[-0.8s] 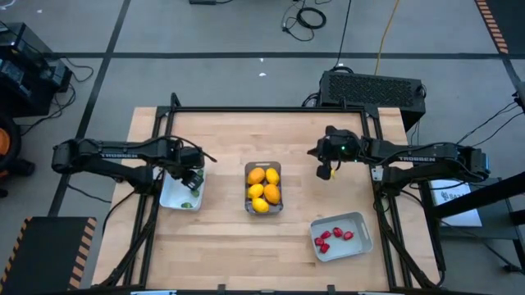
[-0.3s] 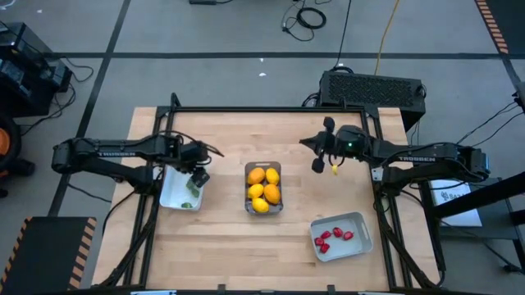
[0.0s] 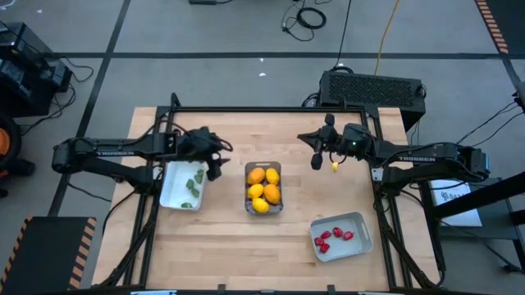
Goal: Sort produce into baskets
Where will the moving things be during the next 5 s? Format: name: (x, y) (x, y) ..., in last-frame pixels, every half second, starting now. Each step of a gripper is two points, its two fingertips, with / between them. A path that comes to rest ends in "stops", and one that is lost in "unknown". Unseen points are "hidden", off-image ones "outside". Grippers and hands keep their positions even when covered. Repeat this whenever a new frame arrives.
robot's left gripper: (226, 148)/(230, 160) (215, 126)/(219, 136) (188, 140)/(197, 145) (224, 136)/(226, 143) (213, 119)/(216, 130) (202, 133)/(205, 143) (203, 142)/(206, 151) (204, 143)/(207, 152) (199, 138)/(205, 147) stops
robot's right gripper: (298, 136)/(298, 136) (300, 129)/(300, 129) (304, 115)/(304, 115) (305, 133)/(305, 133) (309, 143)/(309, 143) (314, 144)/(314, 144) (322, 151)/(322, 151) (326, 147)/(326, 147) stops

